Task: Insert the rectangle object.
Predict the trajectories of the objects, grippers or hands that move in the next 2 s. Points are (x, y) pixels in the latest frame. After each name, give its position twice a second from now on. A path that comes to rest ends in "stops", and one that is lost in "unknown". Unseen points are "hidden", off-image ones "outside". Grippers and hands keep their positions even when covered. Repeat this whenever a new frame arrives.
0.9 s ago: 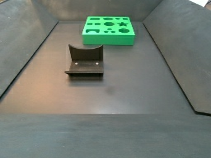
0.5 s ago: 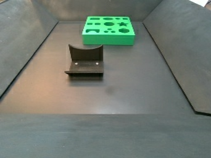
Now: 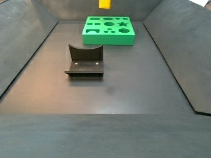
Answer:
yellow rectangular block: (105, 3) (100, 5) (97, 7) (94, 9) (95, 10)

